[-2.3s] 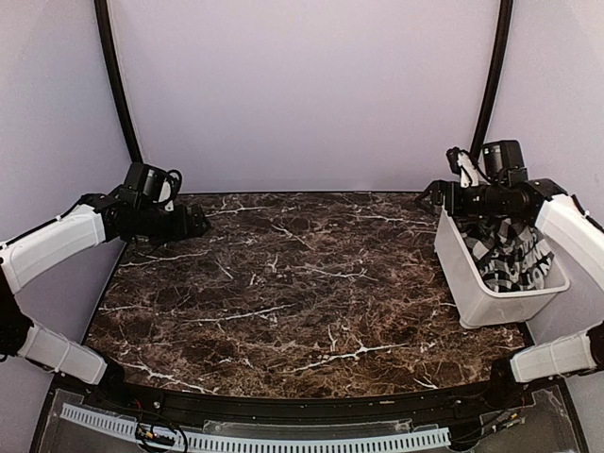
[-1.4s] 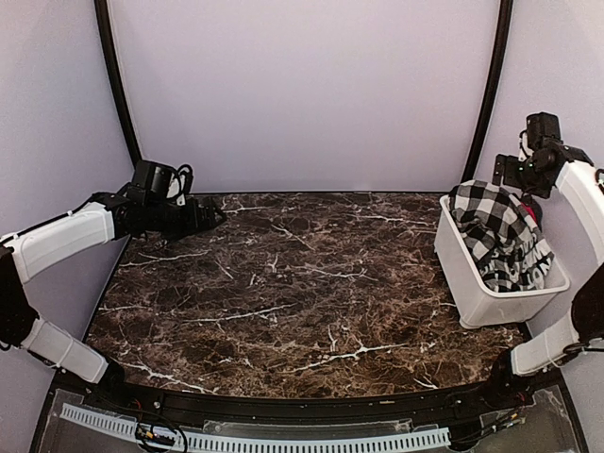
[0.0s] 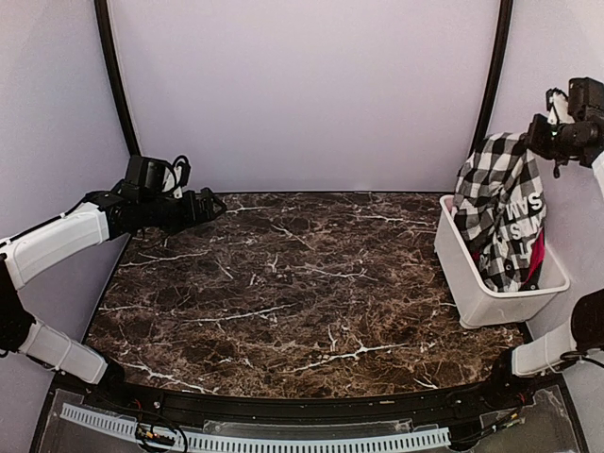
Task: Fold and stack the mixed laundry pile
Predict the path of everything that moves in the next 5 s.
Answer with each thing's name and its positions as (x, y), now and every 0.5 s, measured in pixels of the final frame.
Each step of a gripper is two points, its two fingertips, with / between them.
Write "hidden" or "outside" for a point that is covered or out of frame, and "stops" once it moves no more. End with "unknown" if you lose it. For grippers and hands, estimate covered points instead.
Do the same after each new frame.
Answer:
black and white checkered shirt: (500, 210) (521, 166) (469, 154) (373, 169) (284, 160) (233, 135) (247, 184) (260, 232) (266, 255) (269, 251) (277, 239)
left gripper: (226, 207)/(224, 211) (227, 205)/(224, 210) (252, 168)/(250, 173) (287, 140)/(287, 145) (271, 110)/(271, 115) (207, 83)/(206, 88) (201, 134)/(198, 139) (195, 185)/(189, 190) (192, 212)/(180, 220) (190, 215)/(174, 225) (185, 210)/(174, 218)
right gripper: (520, 139)/(522, 143) (556, 45)/(557, 51) (470, 12)/(471, 17) (353, 25)/(354, 30) (322, 42)/(323, 47) (353, 66)/(356, 72) (326, 132)/(332, 137) (298, 197)/(308, 203) (268, 245)/(278, 251) (257, 252)/(267, 258) (297, 207)/(303, 212)

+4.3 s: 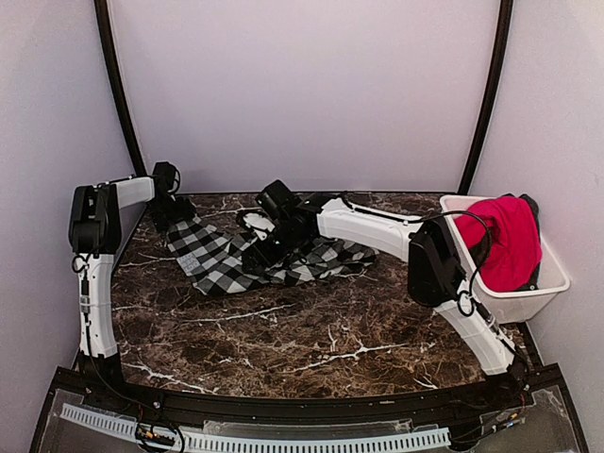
black and white checkered shirt: (266, 255) (275, 243) (283, 232) (292, 220) (290, 178) (287, 146) (284, 226) (292, 128) (282, 220) (290, 254) (297, 265)
left gripper: (192, 216)/(174, 227) (186, 211)/(174, 220) (181, 206)/(175, 213) (176, 201)/(175, 206) (117, 108)/(117, 113) (67, 21)/(67, 27) (137, 81)/(137, 86) (136, 45)/(136, 50) (169, 202)/(168, 206) (186, 267)/(184, 272) (214, 278)/(210, 283)
right gripper: (244, 266)/(255, 273) (284, 221)/(291, 227) (323, 176)/(328, 182) (363, 132)/(365, 136) (413, 67)/(414, 74) (452, 16)/(451, 25) (371, 105)/(372, 111) (384, 40)/(384, 46) (354, 210)/(357, 215) (366, 257)/(370, 261) (373, 273)/(378, 277)

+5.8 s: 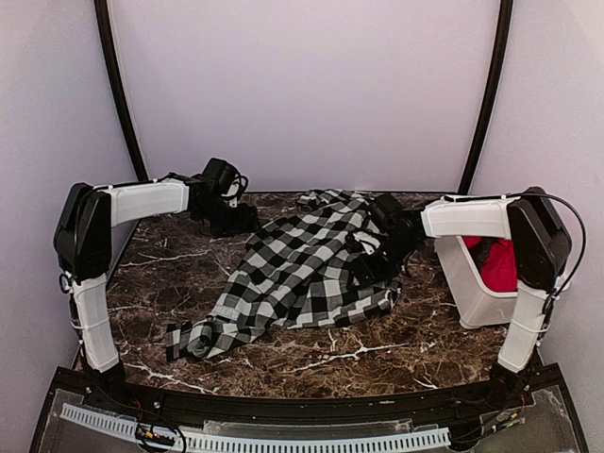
black and white checkered shirt: (297, 274) (289, 274) (281, 273) (277, 273) (273, 272) (272, 276) (273, 281) (274, 283) (275, 284) (272, 294) (272, 294)
left gripper: (261, 227)/(255, 233) (234, 232)/(228, 237) (211, 238)/(207, 242) (197, 244)/(192, 249) (182, 250)/(177, 255) (175, 247)/(168, 253) (170, 241)/(162, 248) (189, 256)/(179, 262) (200, 290)/(191, 296) (198, 279)/(192, 283) (231, 204)/(223, 209)
right gripper: (351, 279)/(361, 286) (350, 288)/(364, 298) (352, 297)/(367, 308) (358, 306)/(370, 315) (364, 316)/(372, 321) (365, 308)/(374, 313) (364, 296)/(376, 299) (350, 291)/(361, 295) (340, 293)/(351, 296) (354, 285)/(363, 288) (365, 224)/(376, 228)

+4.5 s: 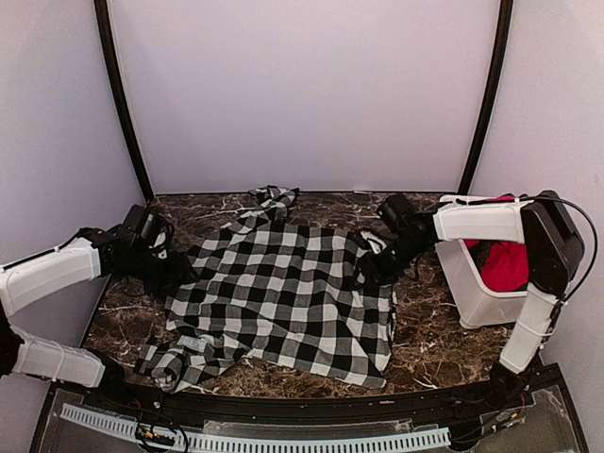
black and white checkered shirt: (272, 294) (272, 294) (272, 294) (272, 294) (266, 296) (258, 295) (255, 294) (255, 294) (255, 294) (259, 291) (261, 287)
left gripper: (198, 277)/(192, 282) (234, 198)/(225, 203) (233, 226)/(219, 230) (221, 237)/(203, 240) (193, 250)/(186, 252) (193, 232)/(180, 236) (218, 191)/(209, 196) (242, 204)/(231, 211) (246, 198)/(237, 205) (249, 210)/(242, 213) (224, 161)/(223, 166)
right gripper: (355, 284)/(364, 288) (366, 219)/(376, 223) (366, 241)/(377, 244) (372, 246)/(381, 249) (378, 246)/(387, 250) (360, 226)/(370, 230) (341, 218)/(352, 223) (338, 236)/(349, 240) (341, 234)/(351, 239) (353, 219)/(359, 223) (365, 218)/(370, 222)

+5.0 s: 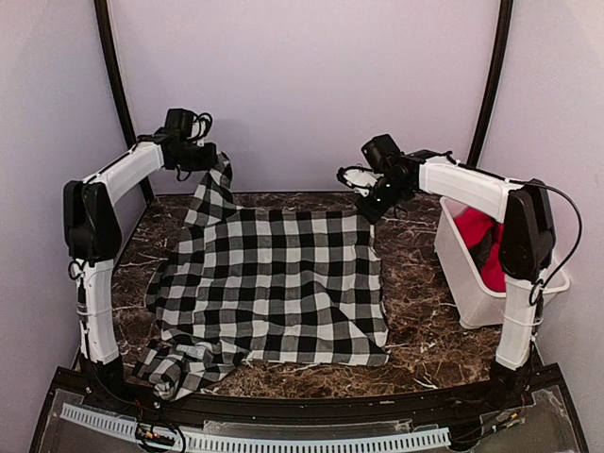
black and white checkered shirt: (261, 287) (264, 301) (269, 302) (269, 302) (269, 302) (269, 302) (269, 303) (269, 304) (269, 304) (258, 298) (255, 302)
left gripper: (222, 156)/(221, 160) (247, 241)/(244, 248) (239, 269)/(225, 285) (245, 272)/(234, 282) (253, 283)/(246, 288) (276, 291)/(271, 297) (235, 277)/(228, 286) (204, 283)/(193, 296) (206, 292)/(192, 306) (172, 245)/(167, 252) (164, 253)/(162, 258)
right gripper: (366, 218)/(371, 222) (368, 222)/(373, 226) (368, 220)/(373, 224) (367, 221)/(371, 225) (366, 222)/(371, 226) (366, 224)/(371, 228) (366, 225)/(371, 228) (366, 226)/(371, 230) (366, 228)/(371, 232) (365, 236)/(369, 240) (359, 271)/(365, 275)

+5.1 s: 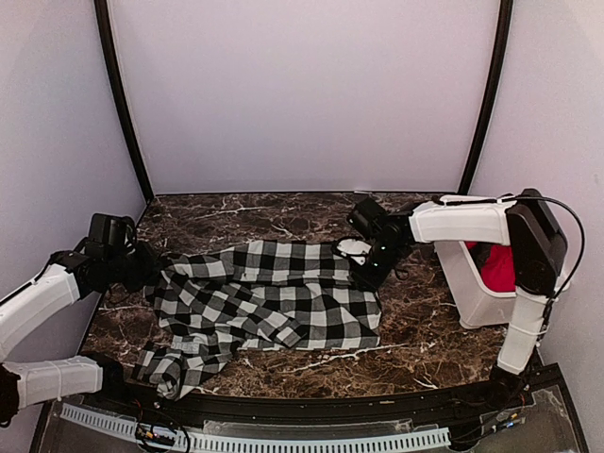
black and white checkered shirt: (255, 304) (255, 304) (255, 304) (253, 295) (250, 264) (224, 231) (226, 230) (267, 250) (249, 257) (242, 255) (243, 260)
left gripper: (165, 261)/(162, 266) (167, 262)/(164, 267) (166, 259)/(163, 264) (159, 234)/(157, 239) (142, 175)/(140, 179) (90, 123)/(88, 128) (78, 118)/(76, 123) (121, 149)/(119, 154) (132, 167)/(129, 171) (112, 160)/(109, 165) (109, 160)/(106, 165)
right gripper: (358, 283)/(363, 287) (347, 288)/(356, 293) (347, 282)/(353, 286) (348, 249)/(353, 253) (363, 180)/(367, 185) (377, 123)/(381, 128) (387, 112)/(390, 117) (398, 136)/(401, 141) (392, 179)/(394, 183) (399, 176)/(401, 180) (400, 176)/(402, 180)

